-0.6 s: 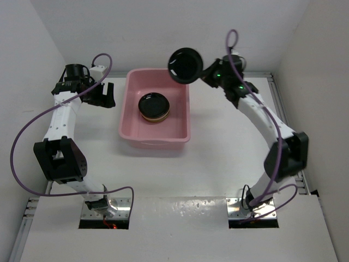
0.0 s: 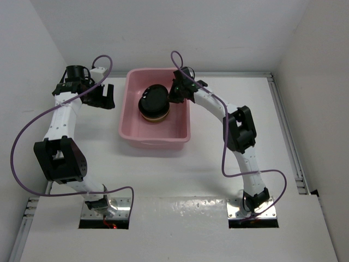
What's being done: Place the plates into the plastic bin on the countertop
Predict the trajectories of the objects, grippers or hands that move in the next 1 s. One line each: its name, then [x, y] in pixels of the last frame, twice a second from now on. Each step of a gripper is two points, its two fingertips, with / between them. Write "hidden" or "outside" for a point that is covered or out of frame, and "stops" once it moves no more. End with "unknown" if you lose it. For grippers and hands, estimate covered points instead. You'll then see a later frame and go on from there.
robot's right gripper: [167, 100]/[168, 100] [163, 105]/[171, 107] [162, 92]/[179, 92]

